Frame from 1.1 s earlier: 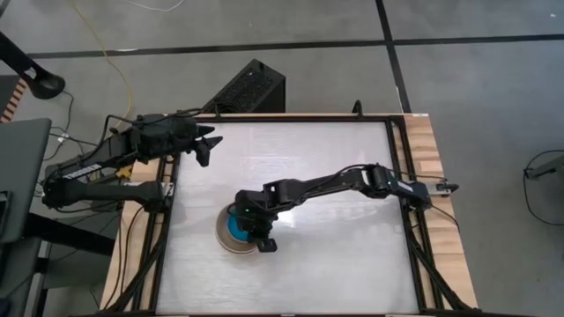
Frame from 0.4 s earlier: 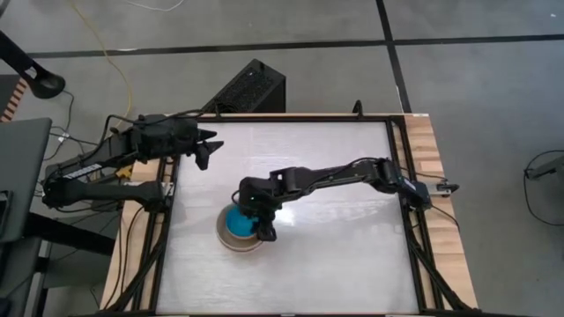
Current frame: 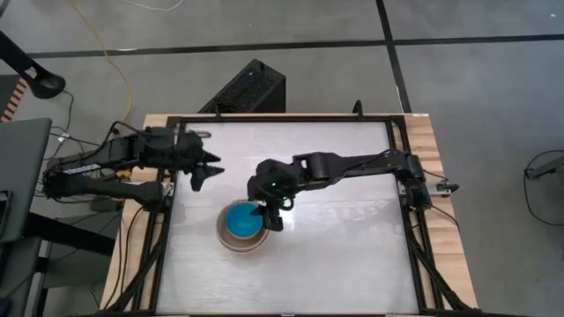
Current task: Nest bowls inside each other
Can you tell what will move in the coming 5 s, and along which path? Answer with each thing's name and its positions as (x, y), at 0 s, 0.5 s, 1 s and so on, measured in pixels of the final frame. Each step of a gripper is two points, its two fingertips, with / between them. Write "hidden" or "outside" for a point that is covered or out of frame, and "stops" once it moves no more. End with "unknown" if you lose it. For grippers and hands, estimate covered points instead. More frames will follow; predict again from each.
robot's left gripper: (221, 159)/(224, 168) (222, 198)/(222, 209) (229, 213)/(229, 222) (233, 228)/(234, 235) (240, 242)/(240, 242) (243, 246)/(243, 246) (245, 246)/(245, 246) (230, 213)/(230, 213) (221, 195)/(221, 195) (217, 189)/(217, 189) (218, 189)/(218, 189)
robot's right gripper: (250, 215)/(249, 203) (261, 210)/(261, 201) (283, 182)/(284, 174) (303, 156)/(305, 148) (318, 150)/(320, 142) (324, 151)/(326, 143) (328, 152)/(329, 144) (355, 163)/(357, 155) (347, 188)/(348, 184) (349, 191)/(349, 191) (352, 192)/(352, 192)

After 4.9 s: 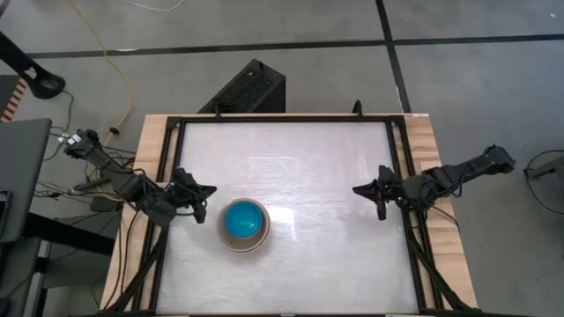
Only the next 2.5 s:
robot's left gripper: (218, 189)/(218, 189) (218, 188)/(218, 188) (214, 182)/(214, 182) stops

